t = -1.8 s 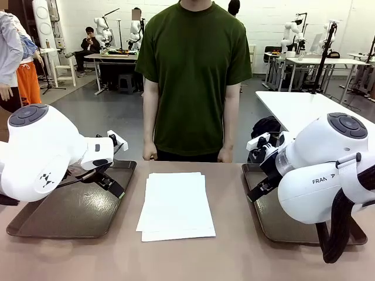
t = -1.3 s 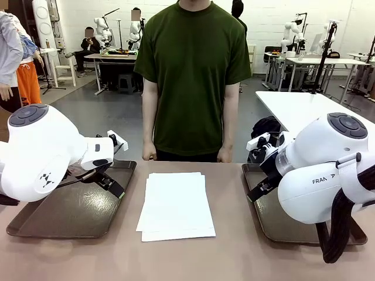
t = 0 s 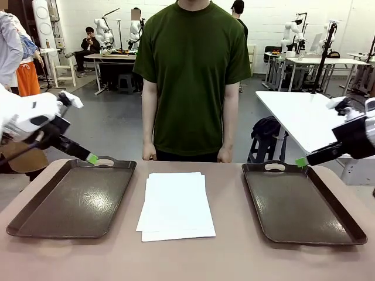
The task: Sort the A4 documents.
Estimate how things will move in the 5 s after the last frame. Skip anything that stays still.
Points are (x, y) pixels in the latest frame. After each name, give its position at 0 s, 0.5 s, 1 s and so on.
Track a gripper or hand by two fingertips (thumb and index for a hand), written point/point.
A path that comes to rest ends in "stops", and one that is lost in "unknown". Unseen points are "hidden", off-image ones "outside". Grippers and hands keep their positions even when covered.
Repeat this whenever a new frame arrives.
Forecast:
white A4 sheet: (174, 201) (174, 201) (174, 201) (174, 201) (165, 196) (166, 151) (168, 126) (173, 131) (176, 134) (180, 134) (185, 134)
hand on the left: (155, 159)/(150, 160) (155, 159)/(150, 160) (157, 157)/(153, 159) (166, 177)/(144, 181) (159, 171)/(148, 170) (151, 140)/(152, 145) (150, 123)/(157, 130) (135, 136)/(129, 144) (118, 148)/(102, 157) (122, 147)/(104, 156) (123, 147)/(105, 155)
hand on the right: (219, 161)/(223, 163) (219, 161)/(223, 163) (217, 161)/(222, 163) (204, 155)/(205, 159) (199, 150)/(199, 153) (196, 131)/(190, 141) (193, 124)/(187, 133) (194, 132)/(192, 137) (198, 135)/(199, 140) (202, 135)/(207, 139) (208, 134)/(213, 138)
robot's left gripper: (95, 161)/(78, 152) (70, 159)/(54, 152) (73, 161)/(59, 155) (72, 161)/(58, 154) (73, 160)/(58, 154) (73, 160)/(58, 154) (73, 160)/(58, 154) (73, 160)/(58, 154) (73, 160)/(58, 154) (73, 160)/(58, 154) (77, 158)/(62, 154)
robot's right gripper: (313, 156)/(298, 163) (325, 152)/(311, 156) stops

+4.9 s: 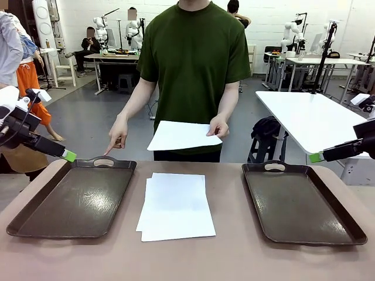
white A4 sheet: (185, 135) (186, 133) (183, 131) (179, 129) (179, 128) (178, 128) (177, 128) (177, 128) (176, 130) (169, 136) (164, 138)
hand on the right: (207, 135)/(213, 138) (208, 133)/(214, 137) (205, 132)/(211, 136) (202, 130)/(207, 134) (201, 129)/(207, 134) (201, 128)/(207, 133) (200, 128)/(206, 133) (200, 129)/(206, 133) (200, 130)/(206, 135) (204, 139)/(209, 143) (210, 156)/(215, 158)
robot's left gripper: (74, 160)/(59, 154) (107, 130)/(98, 141) (140, 127)/(132, 143) (151, 122)/(145, 141) (163, 124)/(157, 144) (167, 116)/(163, 135) (165, 127)/(163, 140) (163, 131)/(163, 131) stops

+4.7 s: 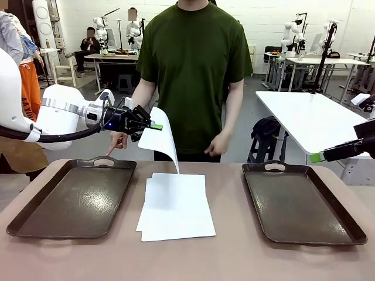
white A4 sheet: (164, 136) (164, 139) (152, 145) (125, 174) (109, 196) (92, 194) (89, 191) (87, 192) (85, 193) stops
hand on the left: (125, 148)/(107, 156) (124, 148)/(107, 156) (124, 148)/(106, 155) (123, 147)/(107, 155) (123, 147)/(106, 155) (123, 147)/(105, 155) (124, 147)/(105, 155) (128, 144)/(114, 152) (134, 139)/(124, 149) (141, 141)/(135, 149) (150, 150)/(146, 155)
hand on the right: (205, 152)/(210, 155) (214, 158)/(218, 160) (219, 161)/(223, 163) stops
robot's left gripper: (163, 130)/(163, 130) (163, 130)/(163, 130) (150, 136)/(150, 136) (124, 162)/(124, 162) (101, 182)/(101, 182) (80, 186)/(80, 186) (77, 186)/(77, 186) (74, 186)/(66, 187) (73, 179)/(58, 182) (72, 176)/(51, 178) (73, 176)/(51, 179)

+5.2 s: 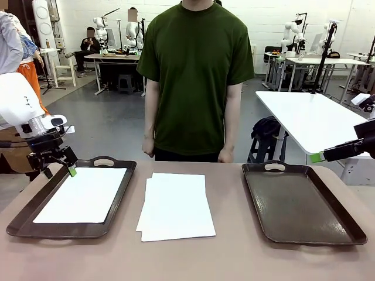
hand on the left: (153, 154)/(151, 157) (152, 155)/(151, 158) (152, 155)/(151, 158) (152, 155)/(151, 158) (153, 154)/(152, 158) (153, 154)/(151, 157) (153, 153)/(151, 157) (152, 153)/(150, 157) (154, 151)/(150, 153) (155, 159)/(148, 159) (155, 175)/(145, 175)
hand on the right: (219, 161)/(223, 163) (219, 161)/(224, 163) (219, 161)/(223, 163) (219, 161)/(223, 163) (220, 161)/(224, 163) (219, 161)/(223, 163) (218, 161)/(223, 163) (217, 161)/(221, 163) (212, 159)/(216, 160) (206, 159)/(211, 164) (200, 162)/(206, 172)
robot's left gripper: (73, 176)/(51, 179) (74, 176)/(52, 179) (89, 156)/(68, 157) (88, 134)/(74, 130) (78, 134)/(70, 128) (74, 127)/(59, 126) (81, 128)/(66, 127) stops

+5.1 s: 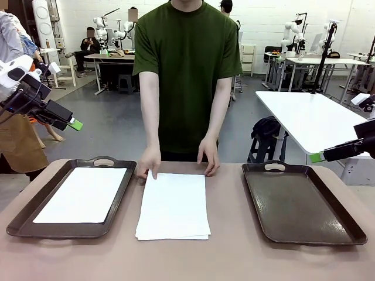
white A4 sheet: (175, 204) (169, 166) (167, 149) (172, 133) (175, 124) (173, 135) (171, 145) (170, 147) (170, 147) (173, 146) (177, 145)
hand on the left: (155, 179)/(145, 178) (154, 143)/(150, 148) (154, 135)/(150, 140) (157, 126)/(152, 132) (160, 122)/(157, 129) (155, 129)/(151, 133) (150, 134)/(143, 137) (151, 133)/(144, 136) (154, 132)/(146, 135) (156, 131)/(149, 134) (160, 131)/(151, 133)
hand on the right: (199, 163)/(206, 174) (191, 145)/(195, 152) (191, 135)/(193, 141) (196, 126)/(191, 135) (201, 120)/(189, 132) (238, 142)/(245, 154) (266, 157)/(286, 167) (272, 159)/(292, 168) (276, 162)/(296, 172) (278, 162)/(298, 172) (280, 162)/(299, 172)
robot's right gripper: (325, 154)/(311, 159) (325, 154)/(311, 159) (325, 154)/(311, 159) (325, 154)/(311, 159) (325, 154)/(311, 159) (325, 154)/(311, 159) (325, 154)/(311, 159) (325, 154)/(311, 159) (320, 160)/(308, 162) (275, 171)/(268, 157) (229, 174)/(226, 151)

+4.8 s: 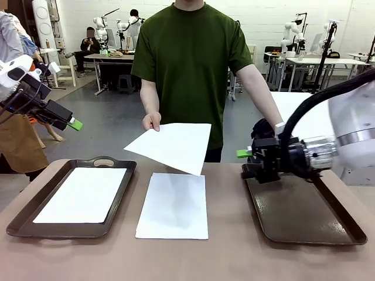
white A4 sheet: (175, 145) (180, 145) (182, 145) (182, 145) (182, 145) (181, 147) (180, 151) (192, 154) (203, 156) (221, 159) (254, 169)
hand on the left: (158, 131)/(150, 133) (162, 131)/(154, 133) (162, 130)/(154, 133) (162, 130)/(154, 133) (162, 130)/(154, 133) (161, 133)/(154, 138) (159, 136)/(155, 144) (157, 144)/(153, 150) (156, 152)/(151, 156) (155, 159)/(149, 160) (156, 159)/(151, 160)
robot's right gripper: (241, 176)/(237, 155) (218, 166)/(217, 141) (202, 163)/(203, 138) (198, 156)/(198, 139) (194, 151)/(195, 145) (195, 148)/(195, 147) (195, 148)/(195, 148) (195, 148)/(195, 148) (195, 148)/(195, 148) (231, 152)/(231, 152) (258, 160)/(258, 160)

